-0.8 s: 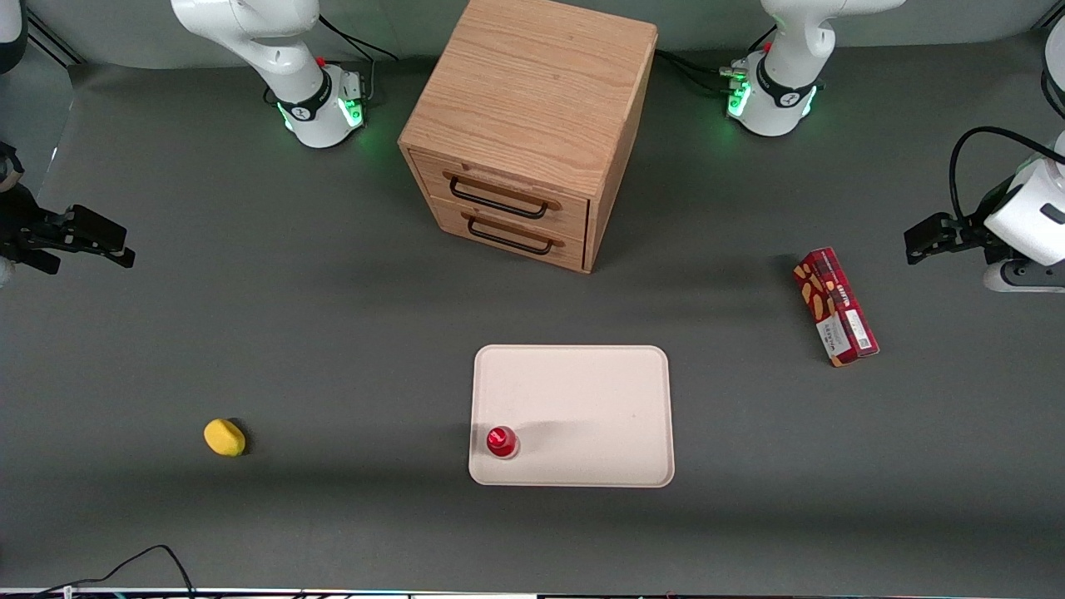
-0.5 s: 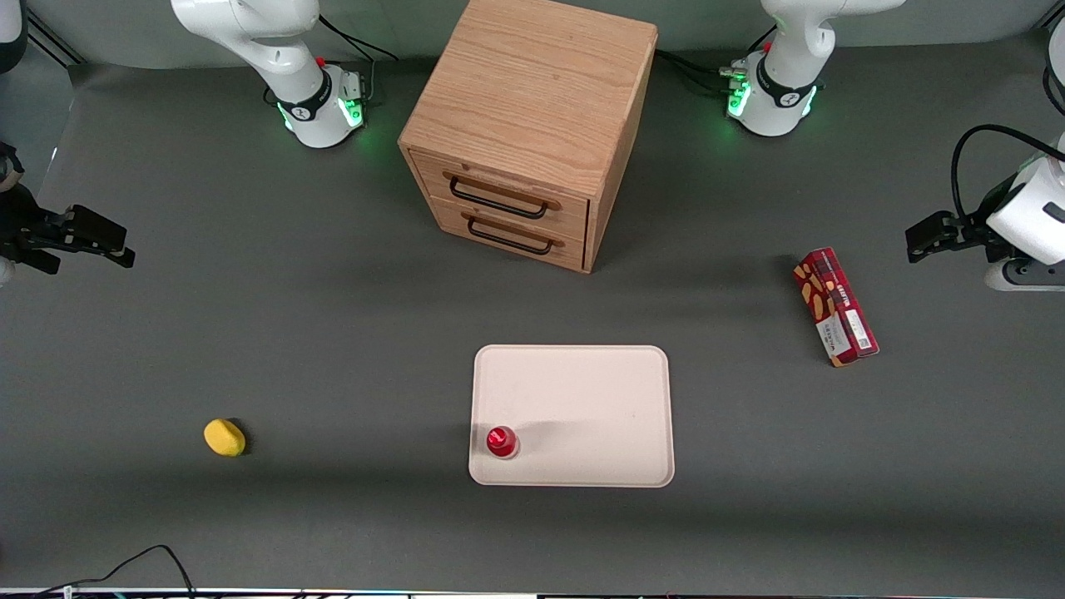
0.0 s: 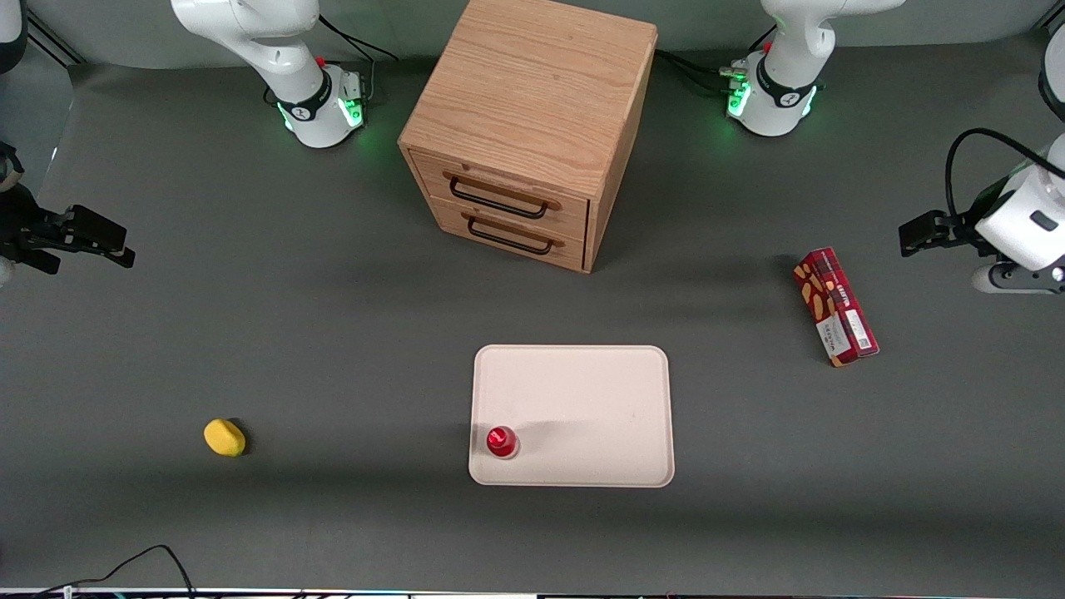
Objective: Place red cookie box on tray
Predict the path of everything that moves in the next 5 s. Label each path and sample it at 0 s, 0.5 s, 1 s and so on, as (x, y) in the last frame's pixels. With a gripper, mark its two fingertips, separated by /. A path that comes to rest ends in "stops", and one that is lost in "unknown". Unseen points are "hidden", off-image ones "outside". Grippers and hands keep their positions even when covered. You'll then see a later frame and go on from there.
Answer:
red cookie box: (835, 306) (835, 306) (835, 306) (835, 306) (831, 308) (829, 309) (828, 307) (759, 317) (661, 359) (625, 379) (624, 391)
gripper: (905, 251)/(976, 251) (868, 282)/(928, 282) (838, 298)/(888, 295) (818, 311)/(862, 304) (813, 319)/(854, 312) (824, 319)/(838, 317) (828, 318)/(842, 315) (758, 330)/(772, 326) (662, 372)/(677, 367) (618, 394)/(631, 388) (625, 403)/(638, 398)

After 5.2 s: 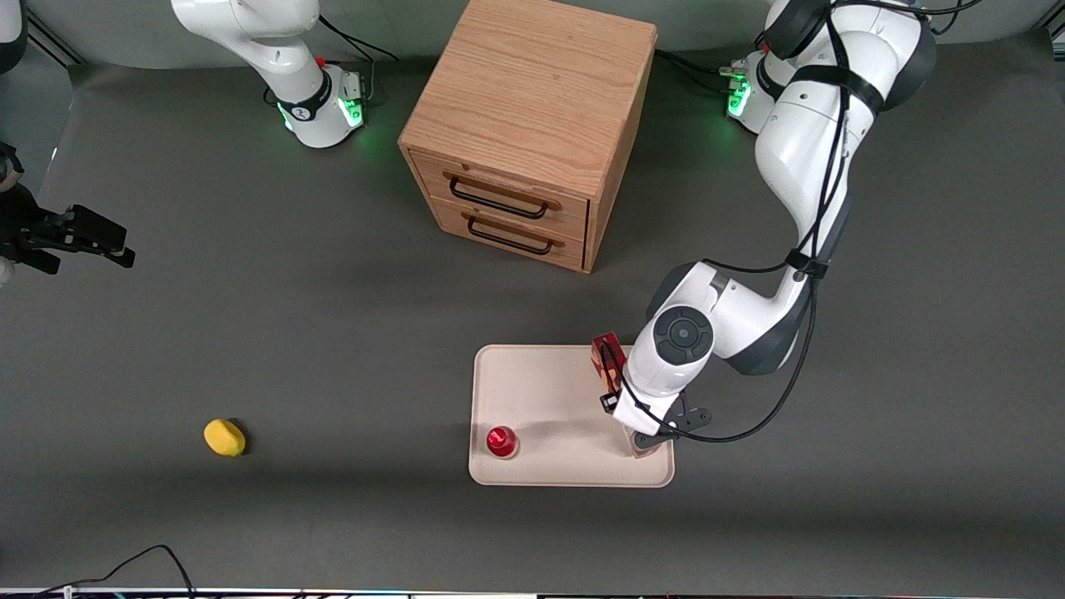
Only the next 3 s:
gripper: (624, 406)/(637, 401) (624, 416)/(638, 411) (621, 423)/(663, 408) (639, 396)/(687, 378) (743, 351)/(803, 344) (862, 291)/(927, 293) (939, 250)/(1010, 258)

